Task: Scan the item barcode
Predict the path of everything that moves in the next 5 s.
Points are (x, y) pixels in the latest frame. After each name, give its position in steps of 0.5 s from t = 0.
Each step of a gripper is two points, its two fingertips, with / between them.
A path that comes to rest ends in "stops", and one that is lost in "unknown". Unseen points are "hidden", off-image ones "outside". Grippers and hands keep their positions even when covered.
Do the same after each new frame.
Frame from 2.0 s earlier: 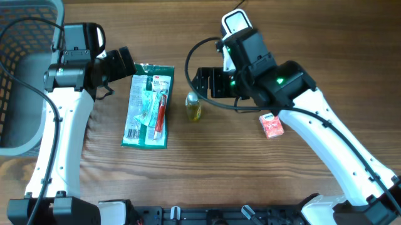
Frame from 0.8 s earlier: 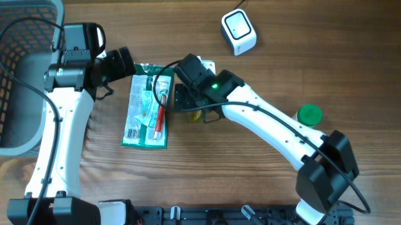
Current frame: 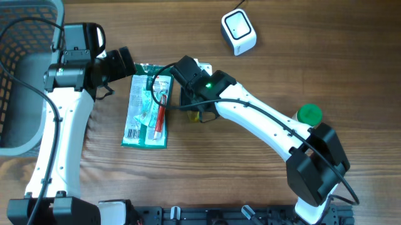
small bottle of yellow liquid: (194, 107) (194, 107) (194, 107) (196, 108) (204, 111) (216, 115) (218, 113) (220, 111) stops
robot's right gripper: (186, 101)/(202, 101) (185, 102)/(203, 101) (186, 102)/(202, 101) (189, 103)/(202, 102) (199, 109)/(212, 107) (207, 114)/(220, 110) (210, 110)/(223, 107) (211, 101)/(225, 101) (212, 104)/(225, 104) stops

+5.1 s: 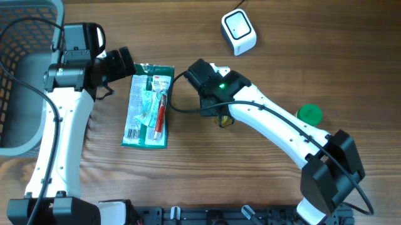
small bottle of yellow liquid: (221, 111) (220, 111) (219, 110) (219, 110) (219, 110) (219, 110) (219, 110) (219, 110) (222, 110) (226, 100) (223, 104)
robot's right gripper: (211, 106)/(225, 105) (209, 106)/(228, 105) (202, 107)/(233, 105) (210, 82)/(245, 83) (207, 100)/(239, 101) (209, 103)/(232, 103) (212, 106)/(231, 107) (212, 107)/(231, 108) (215, 108)/(229, 109) (231, 91)/(241, 93) (236, 95)/(240, 96)

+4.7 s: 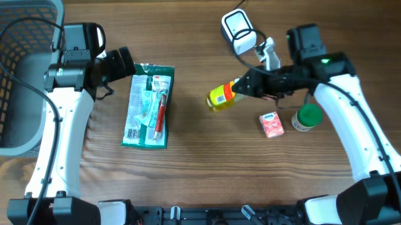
small bottle of yellow liquid: (227, 93) (221, 111) (218, 118) (218, 118) (218, 118) (218, 118) (220, 119) (224, 120) (227, 122) hidden hidden
robot's right gripper: (234, 89)/(242, 91) (235, 102)/(239, 103) (234, 109)/(236, 110) (234, 109)/(236, 110) (234, 109)/(236, 109) (234, 109)/(236, 109) (234, 109)/(236, 110) (235, 110)/(238, 111) (226, 114)/(234, 115) (238, 112)/(249, 114) (242, 85)/(255, 86)

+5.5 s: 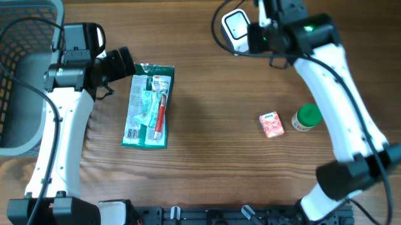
small bottle of yellow liquid: hidden hidden (239, 7) (236, 13) (236, 16) (246, 10) (275, 57) (281, 87) (281, 92) (279, 94) (280, 86)
robot's right gripper: (251, 36)/(265, 33) (237, 4)/outside (224, 15)/(231, 7) (225, 23)/(231, 15) (221, 27)/(226, 19) (229, 18)/(238, 9) (267, 60)/(280, 57) (272, 84)/(285, 83) (269, 85)/(288, 85) (273, 88)/(284, 87) (274, 77)/(286, 77)

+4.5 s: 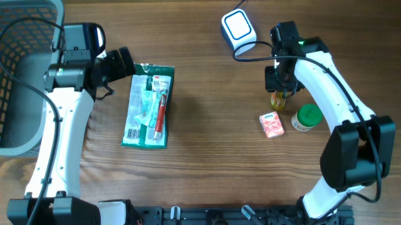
robot's right gripper: (273, 88)/(284, 87) (274, 77)/(286, 77) (276, 74)/(288, 74) (274, 79)/(288, 79) (270, 80)/(294, 80) (261, 54)/(294, 57) (212, 76)/(233, 79) (158, 108)/(183, 110) (145, 126)/(169, 124) (139, 131)/(163, 128) (142, 132)/(161, 129)

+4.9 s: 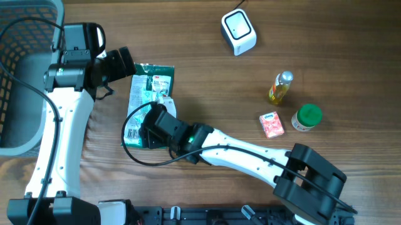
red stick sachet: (160, 116) (160, 116) (160, 116) (160, 116) (160, 116) (160, 115) (159, 114) (172, 117) (199, 115) (199, 117) (198, 118)
robot's right gripper: (141, 132)/(160, 129) (147, 134)/(164, 132) (148, 131)/(163, 130) (149, 131)/(162, 130) (151, 132)/(161, 131) (154, 133)/(159, 132) (160, 128)/(161, 127) (180, 127)/(181, 126) (209, 123)/(210, 122) (207, 128)/(213, 118) (200, 121)/(211, 109)

